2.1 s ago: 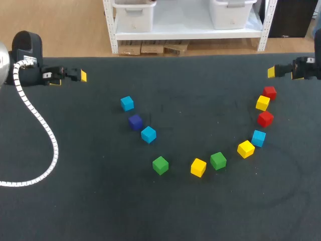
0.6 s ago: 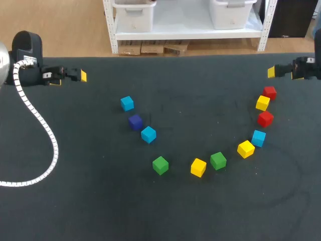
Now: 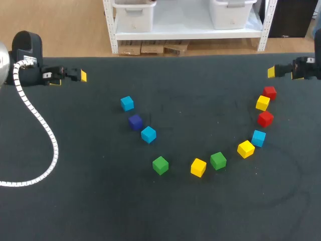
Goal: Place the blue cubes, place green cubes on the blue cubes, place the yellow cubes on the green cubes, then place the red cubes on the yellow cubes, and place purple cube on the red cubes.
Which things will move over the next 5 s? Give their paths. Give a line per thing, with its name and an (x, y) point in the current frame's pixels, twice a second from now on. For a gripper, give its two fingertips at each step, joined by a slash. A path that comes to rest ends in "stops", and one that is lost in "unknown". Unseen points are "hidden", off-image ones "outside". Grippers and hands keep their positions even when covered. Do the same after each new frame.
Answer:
light blue cube: (258, 139) (258, 139) (258, 139) (258, 139) (258, 139) (258, 139) (258, 139) (258, 139) (258, 139) (258, 137) (257, 129)
robot's right gripper: (270, 75)/(293, 77) (270, 75)/(293, 77) (266, 77)/(289, 77) (259, 99)/(281, 92) (263, 120)/(286, 108) (275, 132)/(289, 112) (277, 135)/(281, 114) (270, 142)/(273, 121) (263, 146)/(265, 125) (262, 141)/(263, 130) (261, 136)/(262, 129)

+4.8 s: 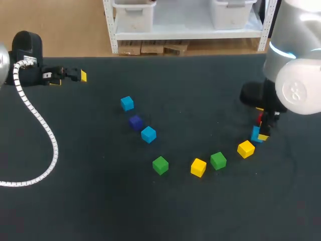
light blue cube: (257, 134) (256, 117) (239, 106) (225, 106) (213, 108) (210, 107) (207, 106) stops
robot's right gripper: (262, 138)/(263, 131) (261, 121)/(260, 113) (246, 106)/(245, 99) (230, 109)/(228, 102) (217, 111)/(215, 104) (210, 110)/(208, 104) (211, 109)/(210, 103) (211, 108)/(209, 103) (212, 113)/(209, 97) (210, 109)/(209, 103) (210, 109)/(208, 104)

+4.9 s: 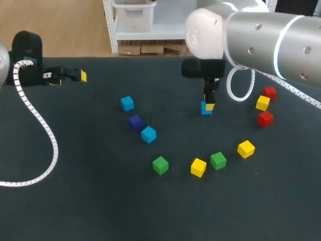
robot's right gripper: (210, 109)/(208, 104) (210, 112)/(208, 102) (208, 111)/(207, 104) (208, 111)/(207, 106) (207, 113)/(206, 103) (207, 114)/(205, 98) (208, 96)/(212, 82) (212, 91)/(219, 77) (223, 80)/(233, 65) (248, 60)/(262, 47) (274, 60)/(291, 48)

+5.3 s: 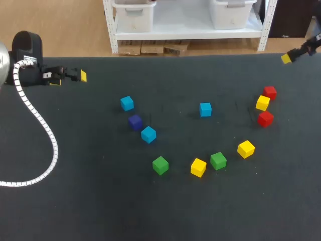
light blue cube: (127, 103) (127, 103) (127, 103) (127, 103) (127, 103) (127, 103) (127, 103) (127, 103) (128, 103) (131, 100) (134, 97)
robot's left gripper: (60, 82)/(83, 79) (60, 82)/(83, 79) (60, 82)/(83, 79) (66, 73)/(90, 73) (61, 55)/(86, 68) (86, 60)/(105, 74) (109, 83)/(121, 102) (117, 91)/(127, 110) (120, 92)/(129, 111) (122, 98)/(129, 112) (126, 99)/(128, 105)
robot's right gripper: (285, 60)/(303, 49) (289, 59)/(308, 48) (290, 56)/(310, 46) stops

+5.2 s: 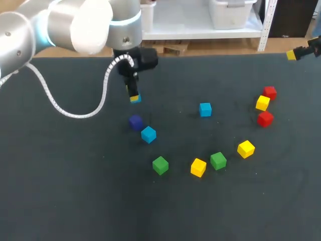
light blue cube: (135, 96) (154, 100) (171, 105) (182, 109) (189, 113) (192, 114) (193, 113) (193, 112) stops
robot's left gripper: (132, 92)/(134, 98) (150, 86)/(151, 92) (170, 100)/(170, 107) (180, 104)/(180, 111) (188, 108)/(188, 115) (191, 110)/(191, 116) (191, 108)/(192, 114) (191, 107)/(192, 114) (192, 107)/(192, 113) (191, 107)/(192, 113) (190, 100)/(192, 117)

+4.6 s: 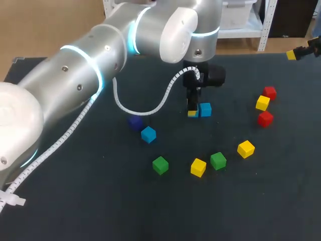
light blue cube: (148, 135) (148, 135) (148, 135) (148, 135) (148, 135) (148, 135) (148, 135) (148, 135) (148, 133) (150, 129) (160, 117)
robot's left gripper: (191, 106)/(192, 113) (189, 98)/(191, 116) (176, 86)/(174, 103) (156, 88)/(149, 105) (143, 96)/(138, 115) (140, 99)/(132, 122) (154, 115)/(136, 135) (160, 122)/(142, 140) (156, 130)/(147, 138) (154, 129)/(148, 135) (166, 114)/(163, 120)

